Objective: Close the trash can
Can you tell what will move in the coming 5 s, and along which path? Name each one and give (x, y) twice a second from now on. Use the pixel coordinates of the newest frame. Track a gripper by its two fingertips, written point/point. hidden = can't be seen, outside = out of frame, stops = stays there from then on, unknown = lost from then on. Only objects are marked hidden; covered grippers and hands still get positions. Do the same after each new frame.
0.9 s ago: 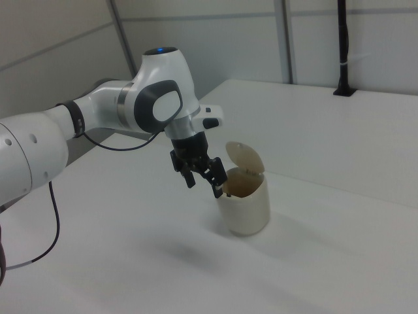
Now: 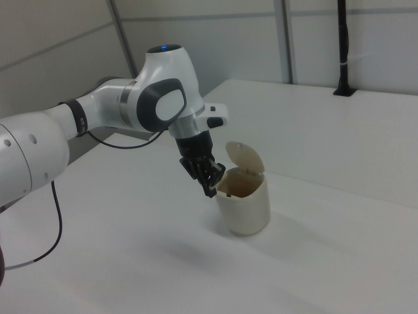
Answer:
cream trash can lid: (245, 158) (245, 158) (245, 158) (243, 164) (241, 175) (239, 182) stops
gripper: (215, 196)/(211, 194) (214, 178)/(214, 178) (234, 119)/(234, 119) (246, 138)/(246, 137) (246, 166)/(246, 166) (244, 192)/(244, 192) (244, 193)/(244, 193) (244, 193)/(244, 193) (245, 194)/(244, 193) (243, 189)/(237, 185) (233, 188)/(213, 179)

